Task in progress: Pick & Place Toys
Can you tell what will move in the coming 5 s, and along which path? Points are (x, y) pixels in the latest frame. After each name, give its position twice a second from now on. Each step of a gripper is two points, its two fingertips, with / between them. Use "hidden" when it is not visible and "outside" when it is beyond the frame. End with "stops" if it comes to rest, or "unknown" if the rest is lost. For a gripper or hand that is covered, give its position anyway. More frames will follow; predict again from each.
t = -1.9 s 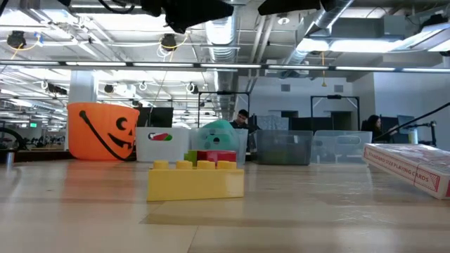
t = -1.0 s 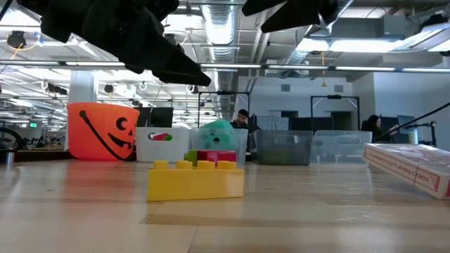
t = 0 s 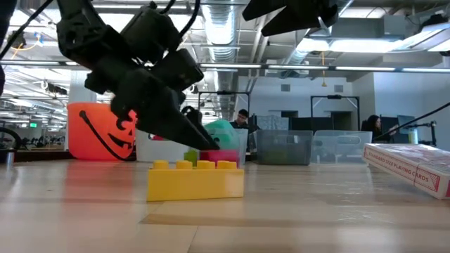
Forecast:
green toy block: (192, 162) (125, 171) (125, 171) (126, 171) (127, 171) (127, 171) (127, 171) (149, 155) (178, 135) (195, 122) hidden
red triangular block: (219, 161) (209, 157) stops
robot's left gripper: (213, 156)/(199, 153) (184, 161)/(156, 151) (148, 159)/(97, 158) (152, 165)/(106, 178) (132, 171)/(85, 178) (136, 172)/(89, 179) (146, 188)/(103, 196) (147, 196)/(116, 202) (171, 163)/(157, 165) (254, 88)/(258, 87) (278, 57)/(284, 54)
robot's right gripper: (246, 18)/(262, 34) (249, 23)/(265, 37) (249, 23)/(264, 38) (249, 23)/(264, 38) (247, 25)/(263, 40) (245, 29)/(261, 44) (245, 29)/(261, 43) (245, 29)/(261, 43) (245, 28)/(261, 43) (233, 0)/(250, 25) outside/(246, 11)

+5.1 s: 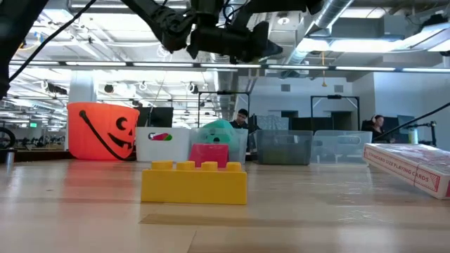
green toy block: hidden (285, 85) (284, 124) (283, 155) stops
robot's left gripper: (277, 52)/(283, 50) (297, 77)/(303, 76) (294, 85)/(304, 83) (297, 68)/(300, 60) outside (160, 40)/(146, 4) (215, 100)/(226, 62) (202, 137)/(223, 121) (199, 165)/(220, 151) (172, 176)/(185, 178) (139, 161)/(158, 149)
robot's right gripper: outside/(246, 11) outside/(240, 10) outside/(240, 11) outside/(243, 5) outside/(258, 27) outside/(280, 1) outside/(296, 4) outside/(310, 24) stops

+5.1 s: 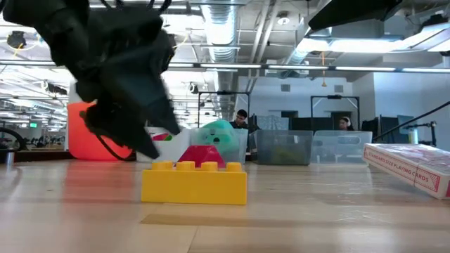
red triangular block: (202, 159) (202, 159) (202, 159) (202, 159) (202, 159) (197, 158) (193, 113) (191, 56) (188, 0) hidden hidden
robot's left gripper: (156, 157)/(175, 135) (186, 175)/(212, 157) (163, 188)/(184, 184) (154, 190)/(170, 194) (174, 172)/(190, 175) (194, 185)/(206, 186) (201, 13)/outside outside outside outside outside
robot's right gripper: outside/(311, 26) outside/(311, 27) outside/(311, 27) outside/(311, 27) outside/(311, 27) outside/(311, 27) (298, 5)/(300, 24) (235, 20)/outside outside outside outside

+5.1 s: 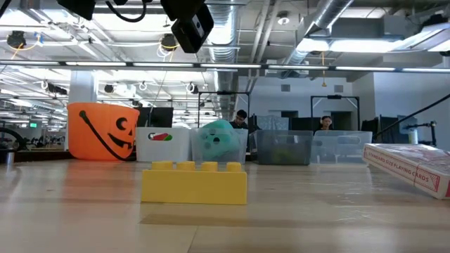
red triangular block: hidden hidden hidden (254, 24) (288, 97) (290, 148) (287, 153) stops
robot's left gripper: outside outside (197, 5)/outside (182, 27)/(185, 1) (165, 53)/(176, 50) (163, 66)/(175, 65) (176, 70)/(179, 58) (210, 56)/(186, 15) (232, 117)/(218, 102) (235, 197)/(231, 220) (214, 222)/(210, 239)
robot's right gripper: outside outside outside (240, 17)/(252, 13) (285, 69)/(296, 64) (271, 96)/(275, 96) (259, 70)/(262, 70) outside (332, 23)/(333, 28) (329, 26)/(331, 30) (328, 23)/(330, 29)

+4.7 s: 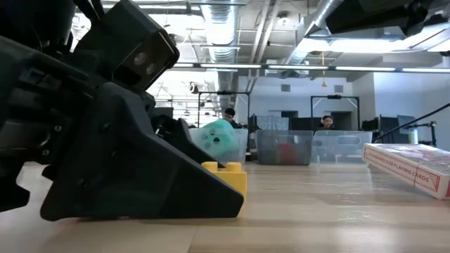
yellow toy brick: (194, 184) (195, 183) (232, 58) (221, 0) (229, 0) (245, 1) (278, 3) (286, 3) hidden hidden hidden
robot's left gripper: (224, 208)/(217, 235) (220, 213)/(218, 224) (263, 48)/(265, 30) outside outside outside outside outside outside outside outside
robot's right gripper: (328, 24)/(330, 29) (328, 22)/(329, 27) (310, 1)/(310, 5) outside outside outside outside outside outside outside outside

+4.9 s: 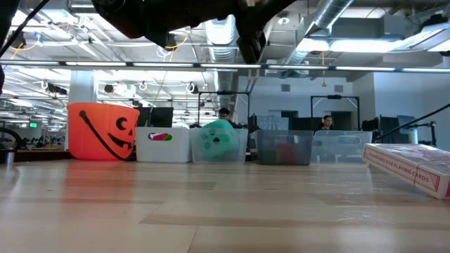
yellow toy brick: hidden hidden (270, 88) (281, 139) (283, 145) stops
playing card box: (415, 169) (415, 169) (415, 169) (415, 169) (415, 169) (415, 169) (415, 169) (415, 169) (415, 169) (414, 170) (411, 181)
robot's left gripper: outside (235, 45)/(230, 11) (220, 62)/(229, 50) (202, 98)/(209, 93) (211, 94)/(220, 80) (225, 37)/(219, 8) (280, 96)/(290, 67) (326, 121)/(343, 85) (337, 136)/(365, 102) (348, 163)/(381, 139) (383, 173)/(422, 145)
robot's right gripper: outside (279, 1)/(281, 4) (267, 89)/(272, 87) (270, 115)/(280, 114) (278, 119)/(288, 115) (319, 33)/(330, 49) outside/(345, 27) outside/(364, 17) outside/(363, 16) outside/(360, 17) outside/(362, 19)

